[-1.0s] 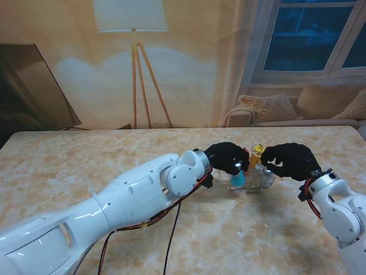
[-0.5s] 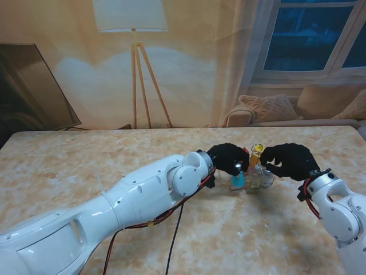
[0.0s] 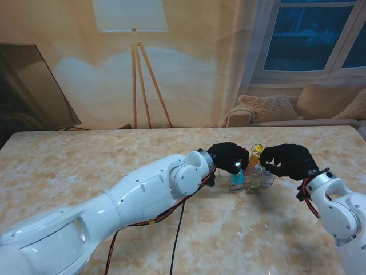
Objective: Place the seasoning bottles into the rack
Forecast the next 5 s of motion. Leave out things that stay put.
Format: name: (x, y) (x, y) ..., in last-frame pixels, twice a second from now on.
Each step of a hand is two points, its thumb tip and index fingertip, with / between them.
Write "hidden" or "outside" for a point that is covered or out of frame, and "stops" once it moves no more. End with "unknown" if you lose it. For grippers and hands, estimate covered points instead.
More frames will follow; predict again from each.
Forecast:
left hand: (237, 171)/(244, 168) (238, 172)/(245, 168) (239, 172)/(245, 168) (239, 173)/(246, 168) (239, 176)/(245, 171) (240, 178)/(246, 173) stops

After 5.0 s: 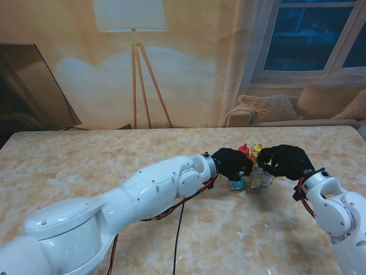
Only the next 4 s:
left hand: (239, 179)/(247, 174) (241, 180)/(248, 173) (244, 181)/(249, 172) (245, 181)/(249, 169) (243, 178)/(248, 165) (221, 169)/(224, 156) (181, 159)/(181, 148) (166, 168)/(165, 158) (164, 174)/(162, 164)
right hand: (262, 166)/(260, 164) (262, 166)/(260, 164) (262, 166)/(259, 164) (262, 166)/(259, 164) (262, 166)/(259, 163) (250, 164)/(246, 161) (220, 160)/(218, 157) (201, 159)/(199, 157) (198, 162)/(196, 159)

